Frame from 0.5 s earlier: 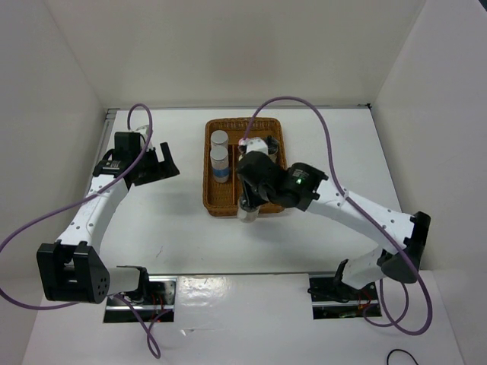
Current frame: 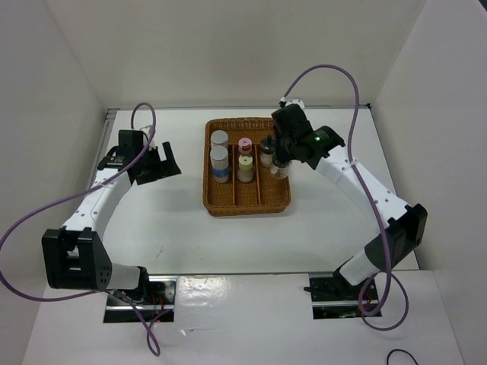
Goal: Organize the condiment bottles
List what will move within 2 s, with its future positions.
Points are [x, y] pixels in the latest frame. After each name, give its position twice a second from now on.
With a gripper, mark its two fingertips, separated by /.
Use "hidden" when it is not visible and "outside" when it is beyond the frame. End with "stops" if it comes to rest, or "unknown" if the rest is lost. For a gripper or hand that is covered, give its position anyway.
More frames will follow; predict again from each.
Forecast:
robot's left gripper: [156, 178]/[179, 171] [158, 166]/[181, 159] [158, 162]/[181, 155] [159, 162]/[182, 155] [158, 157]/[181, 151]
robot's right gripper: [279, 152]/[286, 152] [273, 150]/[280, 149] [272, 158]/[278, 158] [263, 158]/[284, 157] [275, 142]/[302, 144]

